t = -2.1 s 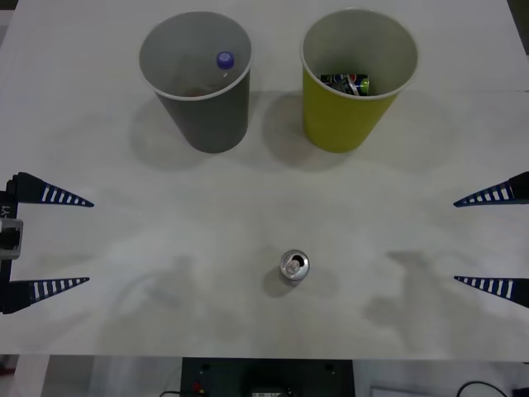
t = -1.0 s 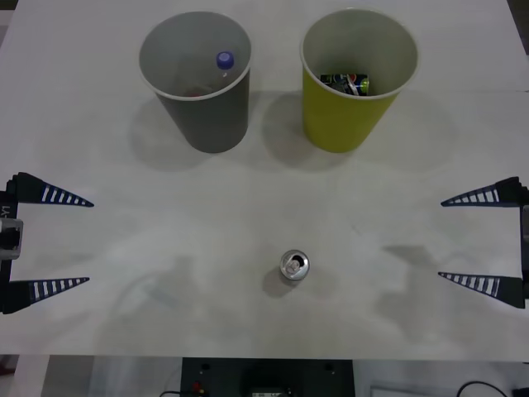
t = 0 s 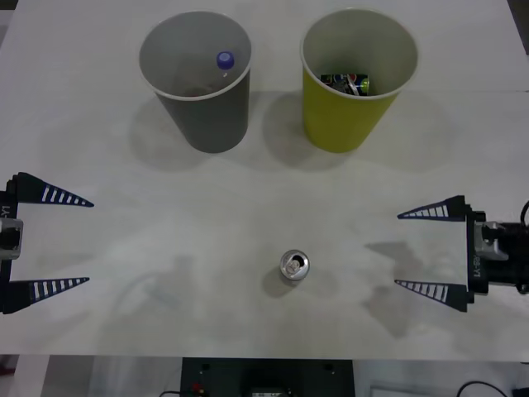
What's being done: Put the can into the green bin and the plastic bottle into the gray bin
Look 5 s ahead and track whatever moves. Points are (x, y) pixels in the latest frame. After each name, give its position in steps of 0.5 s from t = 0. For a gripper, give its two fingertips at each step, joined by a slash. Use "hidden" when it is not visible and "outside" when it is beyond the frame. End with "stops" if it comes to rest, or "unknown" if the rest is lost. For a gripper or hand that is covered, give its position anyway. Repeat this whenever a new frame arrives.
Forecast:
black soda can: (293, 268) (293, 268) (293, 268) (293, 268) (294, 269) (294, 272) (292, 273) (295, 267) (312, 251) (337, 229) (364, 202)
robot's right gripper: (399, 279)/(401, 219) (374, 289)/(376, 230) (338, 291)/(341, 235) (310, 294)/(314, 240) (284, 299)/(290, 244) (273, 299)/(279, 248) (275, 279)/(276, 268) (276, 271)/(276, 267) (293, 256)/(294, 251) (321, 230)/(323, 226) (345, 208)/(347, 206)

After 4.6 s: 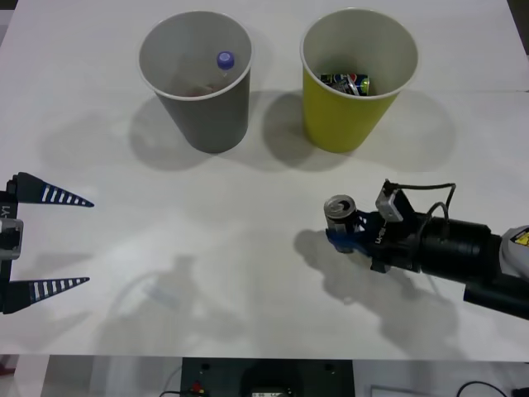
black soda can: (342, 224) (369, 196) (396, 169) (418, 133) (416, 71) (402, 36) (383, 31) (374, 36) hidden hidden hidden
robot's right gripper: (326, 225)/(328, 222) (350, 204)/(352, 202) (376, 184)/(379, 183) (402, 136)/(405, 133) (399, 72)/(403, 70) (388, 36)/(392, 34) (369, 39)/(373, 36) (357, 47)/(373, 34) (344, 52)/(382, 17) (375, 59)/(401, 17) (414, 108)/(428, 47)

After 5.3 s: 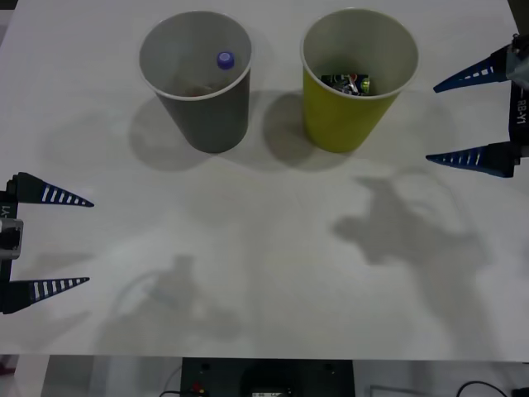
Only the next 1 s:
robot's right gripper: (431, 152)/(438, 90) (454, 199)/(458, 132) (466, 232)/(469, 163)

